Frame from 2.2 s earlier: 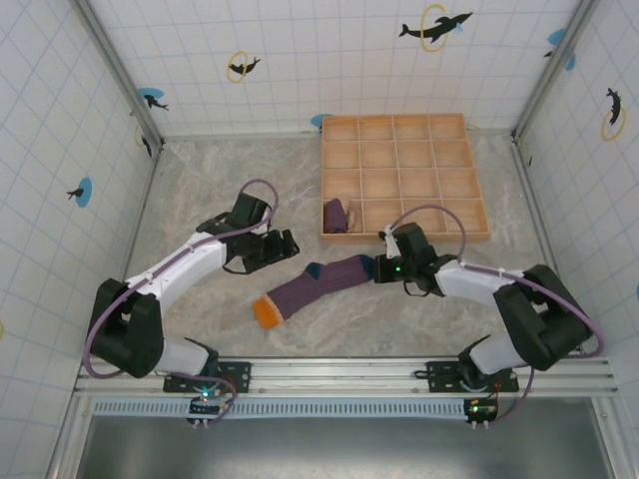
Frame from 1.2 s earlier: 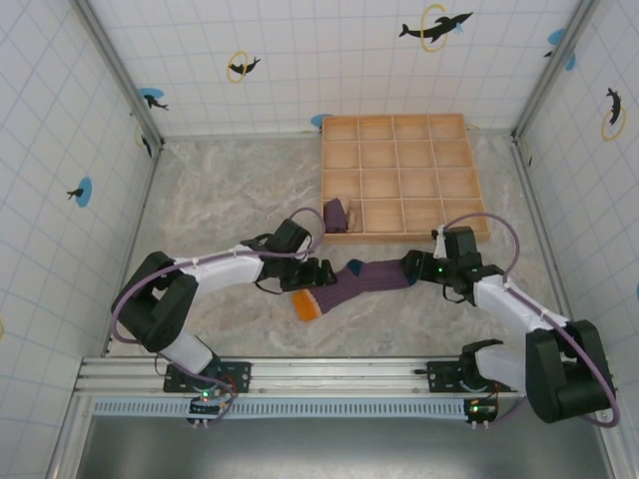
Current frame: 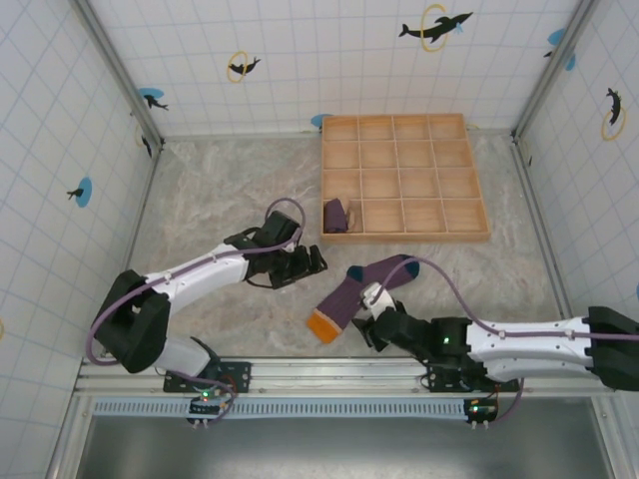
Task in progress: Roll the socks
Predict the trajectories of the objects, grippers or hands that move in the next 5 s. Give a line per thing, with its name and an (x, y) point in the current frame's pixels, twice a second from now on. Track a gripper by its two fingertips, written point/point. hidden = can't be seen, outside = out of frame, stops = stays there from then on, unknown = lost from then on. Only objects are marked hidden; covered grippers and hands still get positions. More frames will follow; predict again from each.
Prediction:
purple sock with orange cuff: (360, 289) (360, 289) (360, 289) (360, 289) (360, 288) (369, 281) (378, 274) (381, 272) (383, 272) stops
robot's left gripper: (296, 279)/(325, 267) (283, 274)/(312, 260) (281, 274)/(310, 260) (281, 274)/(310, 261) (283, 276)/(309, 263) (291, 281)/(308, 274) (308, 293)/(313, 292) (320, 306)/(323, 305) (327, 304)/(334, 302) (332, 301)/(339, 298) (335, 297)/(343, 294)
robot's right gripper: (354, 319)/(371, 304) (332, 337)/(342, 319) (322, 346)/(329, 329) (324, 340)/(329, 330) (325, 331)/(326, 330) (337, 316)/(338, 316) (346, 306)/(347, 306) (351, 306)/(352, 307) stops

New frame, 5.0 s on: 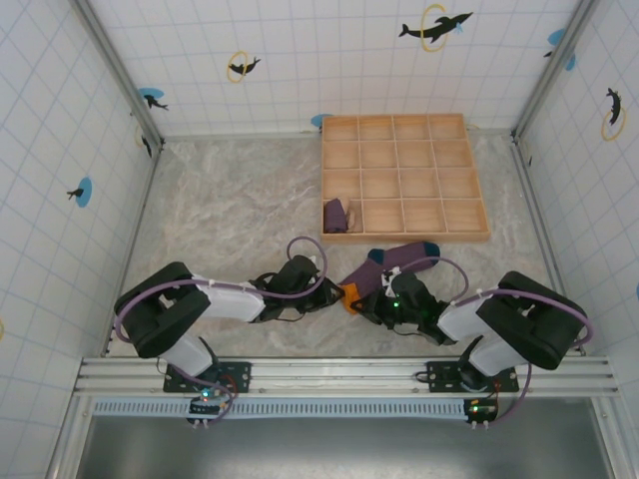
purple sock with orange cuff: (386, 271) (388, 271) (384, 271) (379, 271) (375, 271) (374, 271) (373, 271) (373, 271) (377, 270) (383, 270) (388, 270)
robot's left gripper: (335, 297)/(343, 294) (340, 294)/(345, 292) (338, 292)/(340, 292) (327, 290)/(328, 290) (324, 291)/(326, 291) (324, 293)/(325, 292) (324, 294)/(326, 293) (322, 292)/(328, 289) (321, 280)/(331, 275) (322, 289)/(328, 286) (326, 287)/(332, 284)
robot's right gripper: (352, 305)/(353, 305) (352, 304)/(353, 305) (347, 293)/(355, 298) (343, 289)/(362, 282) (331, 316)/(343, 297) (329, 313)/(335, 302) (333, 309)/(338, 300) (334, 304)/(335, 302) (337, 300)/(339, 299) (340, 297)/(341, 297) (348, 293)/(349, 294)

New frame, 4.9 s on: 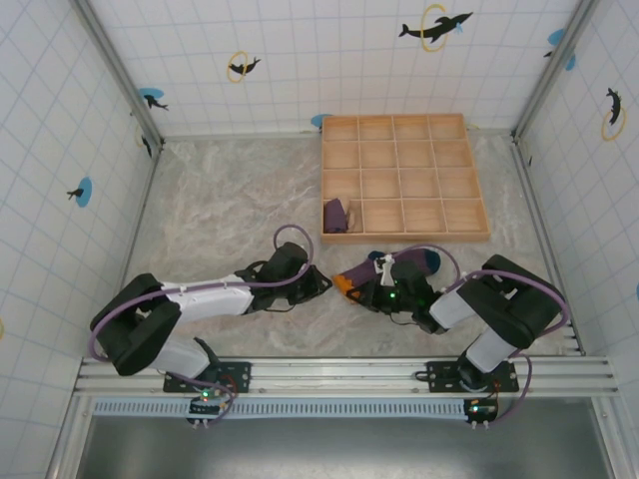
purple sock with orange cuff: (387, 270) (391, 270) (395, 272) (399, 273) (401, 276) (392, 280) (379, 283) (375, 284) (378, 284) (383, 285) (392, 286)
robot's left gripper: (325, 287)/(330, 284) (330, 288)/(337, 285) (338, 287)/(347, 283) (344, 285)/(352, 281) (351, 281)/(353, 280) (336, 283)/(338, 282) (322, 291)/(323, 290) (323, 293)/(325, 292) (328, 292)/(329, 291) (330, 292)/(331, 291) (328, 283)/(344, 274)
robot's right gripper: (348, 293)/(349, 294) (352, 292)/(353, 293) (354, 292)/(354, 293) (354, 291)/(355, 293) (355, 290)/(356, 291) (344, 282)/(353, 284) (339, 304)/(351, 294) (334, 314)/(346, 297) (328, 309)/(339, 293) (336, 302)/(338, 300) (354, 303)/(357, 302)

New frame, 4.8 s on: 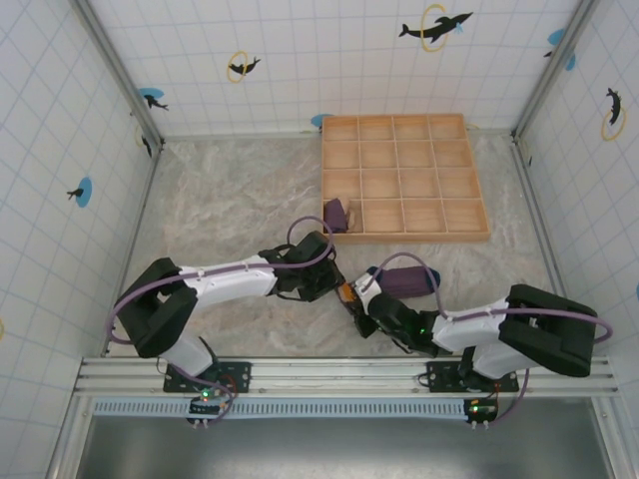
purple sock with orange cuff: (389, 285) (395, 287) (402, 289) (406, 290) (406, 290) (406, 290) (402, 290) (381, 287) (360, 283) (369, 281) (373, 280)
robot's left gripper: (327, 290)/(344, 281) (334, 282)/(349, 274) (346, 295)/(357, 290) (355, 297)/(365, 293) (360, 297)/(371, 292) (370, 293)/(373, 292) (351, 283)/(353, 282) (312, 293)/(313, 292) (321, 298)/(323, 297) (331, 296)/(333, 295) (335, 297)/(336, 296)
robot's right gripper: (349, 303)/(351, 301) (363, 304)/(365, 304) (368, 296)/(370, 297) (375, 301)/(376, 302) (377, 302)/(378, 304) (377, 301)/(379, 302) (365, 292)/(373, 297) (350, 276)/(368, 278) (339, 314)/(354, 297) (338, 318)/(350, 299) (342, 309)/(350, 298)

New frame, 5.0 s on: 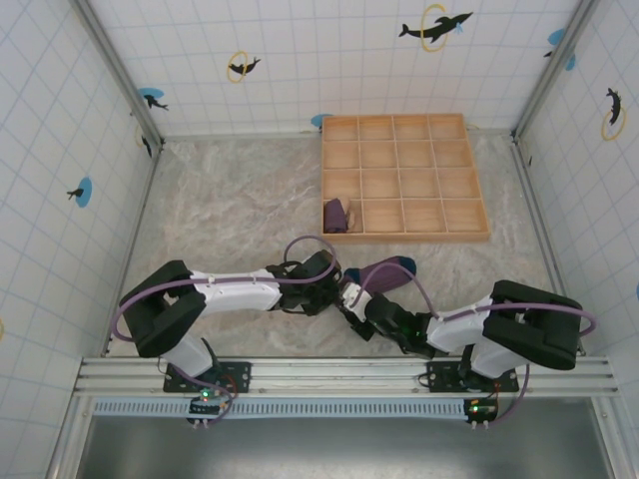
purple sock with orange cuff: (373, 280) (374, 282) (377, 282) (382, 282) (386, 282) (390, 283) (393, 285) (367, 283) (358, 281) stops
robot's left gripper: (335, 297)/(336, 296) (330, 300)/(346, 288) (321, 285)/(337, 273) (324, 288)/(341, 280) (341, 296)/(355, 291) (349, 295)/(360, 290) (356, 289)/(357, 289) (324, 286)/(325, 285) (322, 291)/(323, 290) stops
robot's right gripper: (342, 309)/(350, 298) (344, 305)/(346, 303) (354, 305)/(356, 305) (360, 303)/(361, 303) (361, 300)/(363, 301) (365, 300)/(367, 301) (365, 298)/(368, 300) (340, 292)/(355, 288) (331, 314)/(346, 294) (323, 312)/(334, 294) (324, 308)/(332, 295)

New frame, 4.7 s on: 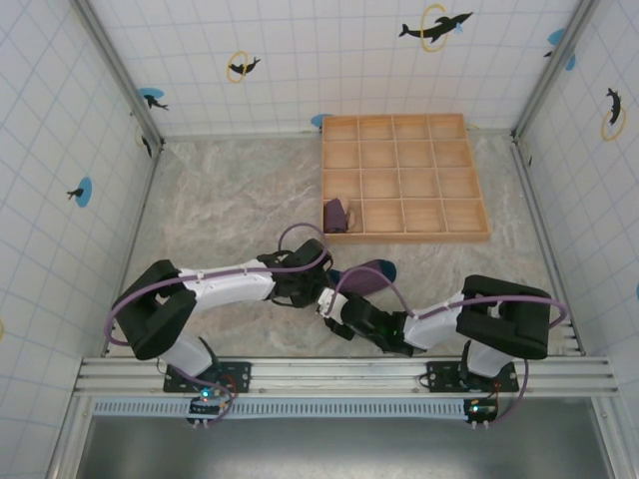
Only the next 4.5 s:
purple sock with orange cuff: (357, 281) (358, 281) (359, 281) (360, 279) (368, 281) (377, 286) (387, 287) (391, 287) stops
robot's left gripper: (323, 293)/(325, 292) (323, 292)/(325, 291) (325, 292)/(327, 291) (320, 293)/(327, 289) (317, 287)/(337, 274) (323, 286)/(338, 278) (335, 290)/(349, 285) (349, 285)/(362, 280) (358, 284)/(371, 281) (373, 280)/(375, 279)
robot's right gripper: (323, 310)/(332, 295) (325, 307)/(333, 294) (329, 306)/(337, 295) (331, 299)/(333, 296) (343, 292)/(345, 291) (359, 295)/(360, 295) (371, 290)/(372, 291) (376, 292)/(377, 294) stops

